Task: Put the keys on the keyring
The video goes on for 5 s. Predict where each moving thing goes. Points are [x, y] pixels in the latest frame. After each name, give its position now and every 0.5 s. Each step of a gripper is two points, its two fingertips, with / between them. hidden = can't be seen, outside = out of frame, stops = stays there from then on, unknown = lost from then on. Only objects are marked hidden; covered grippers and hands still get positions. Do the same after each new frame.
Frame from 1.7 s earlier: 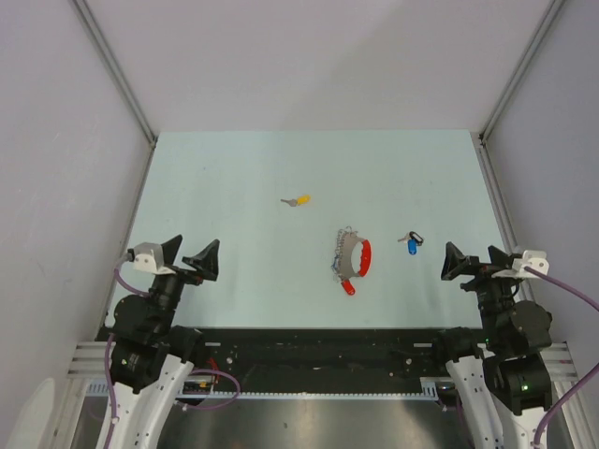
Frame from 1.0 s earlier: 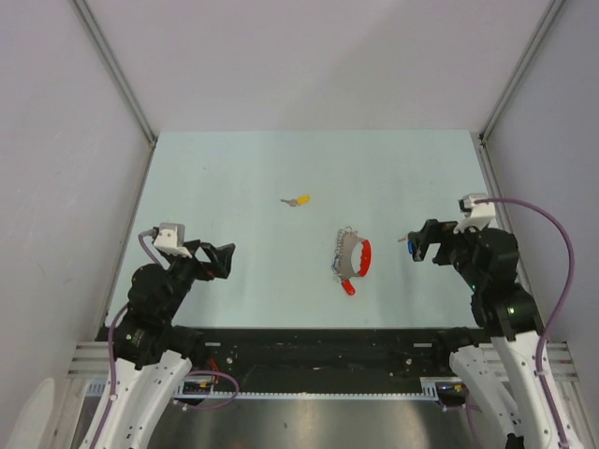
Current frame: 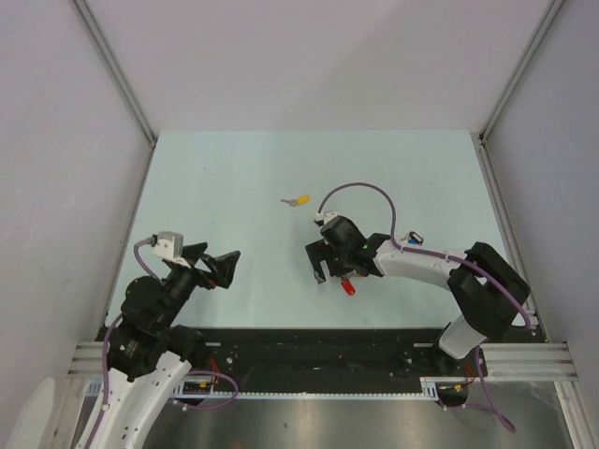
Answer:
robot's right gripper: [317, 275]/[342, 263] [314, 285]/[334, 274] [328, 265]/[338, 260] [336, 265]/[344, 262] [345, 262]/[354, 258] [345, 259]/[350, 258] [352, 269]/[355, 268] [347, 263]/[351, 263] stops

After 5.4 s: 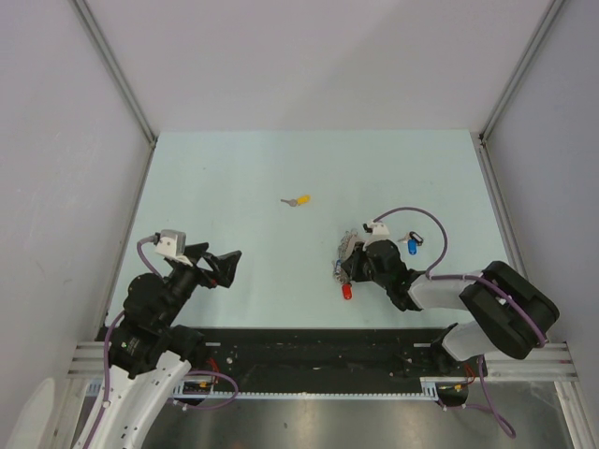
metal keyring holder with red handle: [353, 259] [353, 259] [346, 259] [348, 267] [345, 274] [341, 277] [337, 278] [339, 280] [341, 279] [347, 274] [347, 273]
robot's left gripper: [210, 243]/[239, 250] [210, 243]/[239, 250] [235, 242]/[262, 255] [279, 224]/[296, 247] [309, 232]/[319, 260] [320, 223]/[325, 253] [333, 251]/[332, 279] [338, 257]/[335, 286] [341, 266]/[338, 289] [344, 274]/[340, 298] [351, 280]/[345, 307]
robot's right gripper: [342, 263]/[345, 263] [345, 264]/[345, 264] [344, 250]/[344, 250] [350, 262]/[350, 262] [347, 262]/[347, 262] [346, 261]/[346, 261] [344, 266]/[344, 266] [344, 267]/[344, 267] [347, 264]/[347, 264] [349, 261]/[349, 261] [350, 256]/[350, 256]

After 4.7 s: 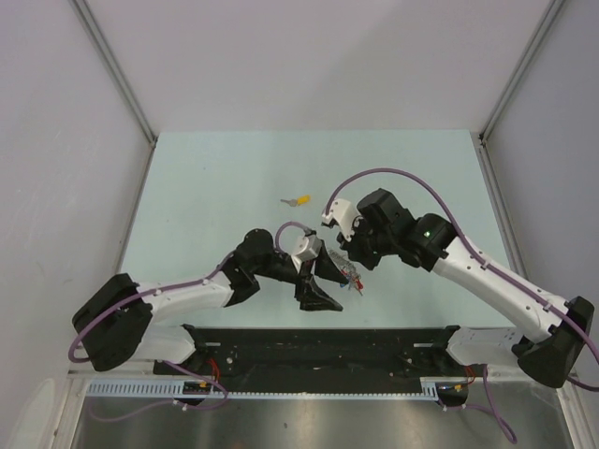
metal keyring holder with red handle: [349, 271] [346, 274] [342, 276] [341, 279] [338, 282] [340, 282] [339, 278] [330, 270] [330, 264] [325, 257] [324, 256]
robot's left gripper: [348, 282]/[343, 306] [348, 276]/[344, 304] [319, 243]/[326, 268] [334, 252]/[335, 268] [339, 264]/[339, 272] [343, 267]/[343, 272] [343, 268]/[343, 268] [330, 256]/[330, 256] [322, 244]/[322, 244] stops
robot's right gripper: [350, 257]/[350, 257] [351, 256]/[351, 256] [349, 261]/[349, 261] [346, 266]/[346, 266] [345, 267]/[345, 267] [346, 268]/[346, 268] [347, 267]/[347, 267] [350, 256]/[357, 245] [339, 246]/[347, 238] [326, 243]/[334, 234] [324, 240]/[333, 233]

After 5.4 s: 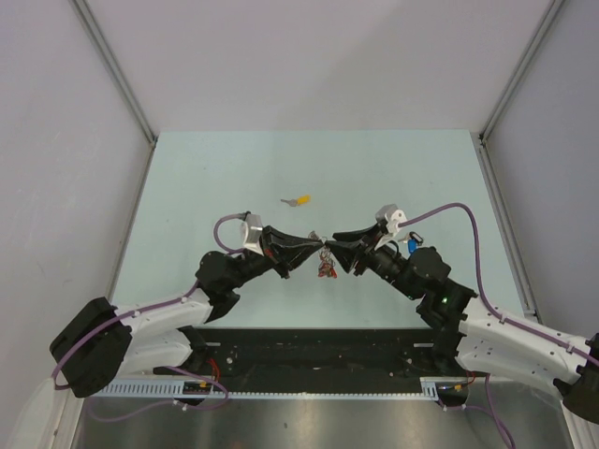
metal keyring holder with red handle: [324, 255] [325, 255] [330, 258] [335, 261] [333, 260] [329, 258] [331, 260] [336, 265] stops
robot's left gripper: [322, 243]/[322, 243] [325, 243]/[325, 243] [333, 249]/[333, 249] [334, 249]/[334, 249] [335, 250]/[335, 250] [339, 251]/[339, 251] [341, 252]/[341, 252] [340, 253]/[340, 253] [340, 252]/[340, 252] [339, 252]/[339, 252] [330, 236]/[332, 249]
robot's right gripper: [326, 240]/[333, 233] [330, 239]/[335, 235] [345, 237]/[352, 230] [342, 251]/[346, 244] [337, 259]/[339, 251] [337, 258]/[338, 252] stops

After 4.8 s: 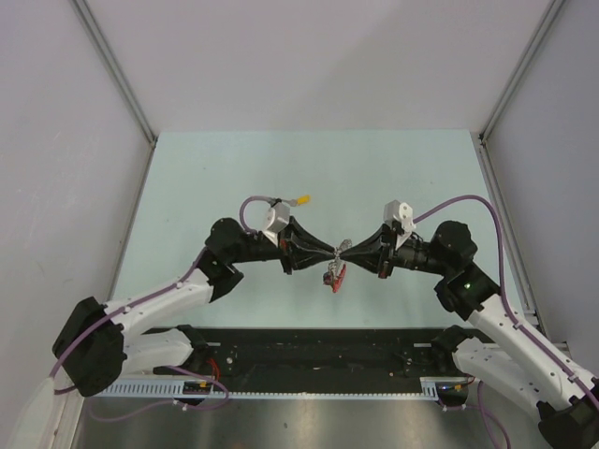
metal keyring holder with red handle: [338, 266] [335, 268] [332, 270] [329, 272] [327, 275] [326, 277] [326, 280] [326, 280] [323, 261] [312, 257] [306, 253]
robot's left gripper: [334, 249]/[335, 254] [325, 237]/[326, 251] [324, 254]/[324, 263] [326, 253]/[326, 262] [328, 256]/[328, 261] [326, 259]/[326, 264] [327, 261]/[327, 264] [327, 266]/[327, 266] [315, 246]/[315, 246] [302, 243]/[302, 243] [299, 241]/[299, 241]
robot's right gripper: [340, 254]/[340, 254] [335, 257]/[335, 257] [331, 259]/[331, 259] [330, 260]/[330, 260] [329, 261]/[329, 261] [330, 261]/[330, 261] [330, 264]/[330, 264] [330, 264]/[331, 258] [354, 239]/[370, 227] [392, 233]/[412, 236] [411, 236]/[430, 243]

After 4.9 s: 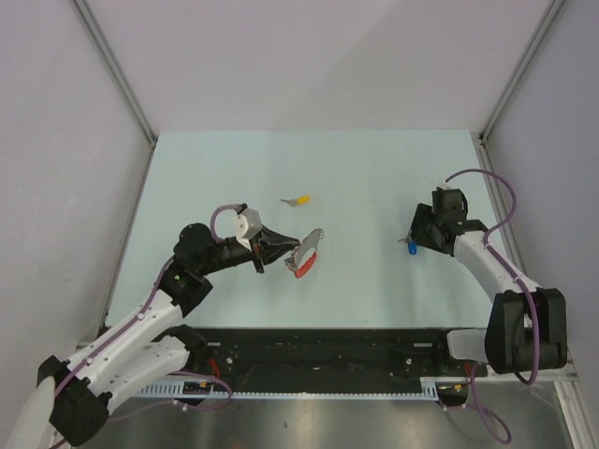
key with blue tag: [409, 244] [409, 244] [403, 243] [380, 253] [370, 265] [367, 268] [367, 268] [369, 269] hidden [336, 253] [339, 266]
robot's right gripper: [410, 238]/[429, 244] [409, 242]/[422, 247] [401, 241]/[410, 243] [373, 257]/[379, 256] [362, 257]/[372, 255] [368, 259]/[373, 258] [366, 258]/[370, 257] [370, 260]/[371, 260] [365, 246]/[365, 246] [337, 244]/[337, 244] [344, 263]/[344, 262]

